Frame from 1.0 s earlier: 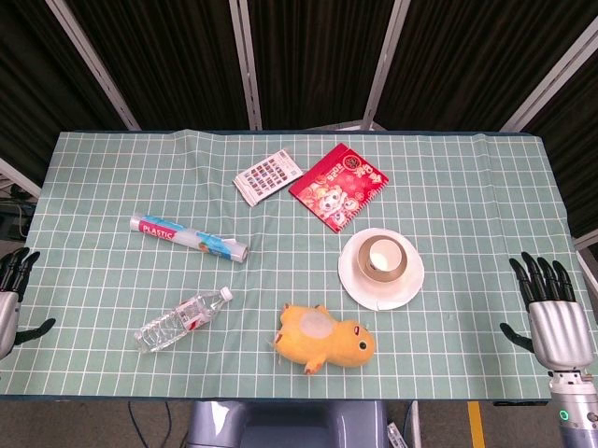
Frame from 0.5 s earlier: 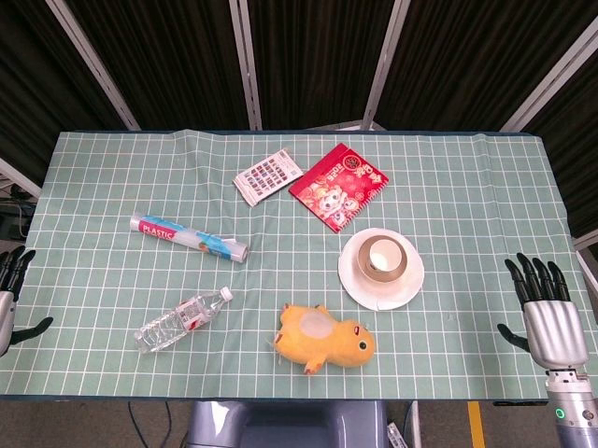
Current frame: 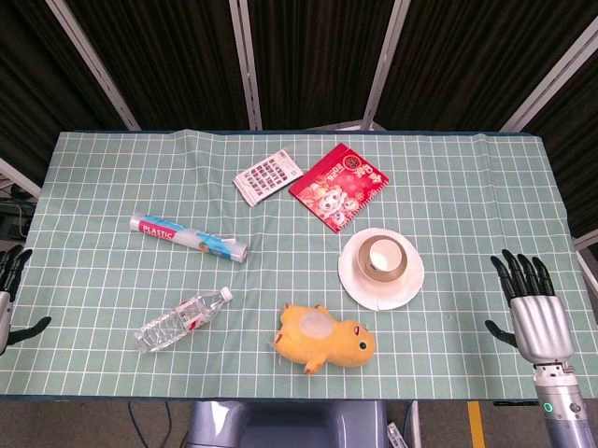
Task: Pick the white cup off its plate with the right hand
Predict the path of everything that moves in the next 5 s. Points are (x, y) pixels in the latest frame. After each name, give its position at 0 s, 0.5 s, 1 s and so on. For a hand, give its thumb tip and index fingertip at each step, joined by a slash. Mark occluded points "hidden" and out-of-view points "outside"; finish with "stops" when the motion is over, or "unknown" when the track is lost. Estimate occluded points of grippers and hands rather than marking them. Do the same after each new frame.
white paper cup: (385, 256) (385, 256) (385, 256) (385, 256) (383, 255) (381, 251) (404, 237) (446, 239) (473, 251) (473, 259) (474, 260)
right robot hand: (487, 322)/(492, 258) (441, 293)/(439, 268) (395, 288)/(392, 267) (376, 280)/(374, 264) (379, 274)/(378, 265) (383, 268)/(383, 263) (408, 255)/(408, 250) (450, 253)/(450, 248) (475, 262)/(477, 256) (473, 272)/(477, 254) (471, 280)/(477, 245)

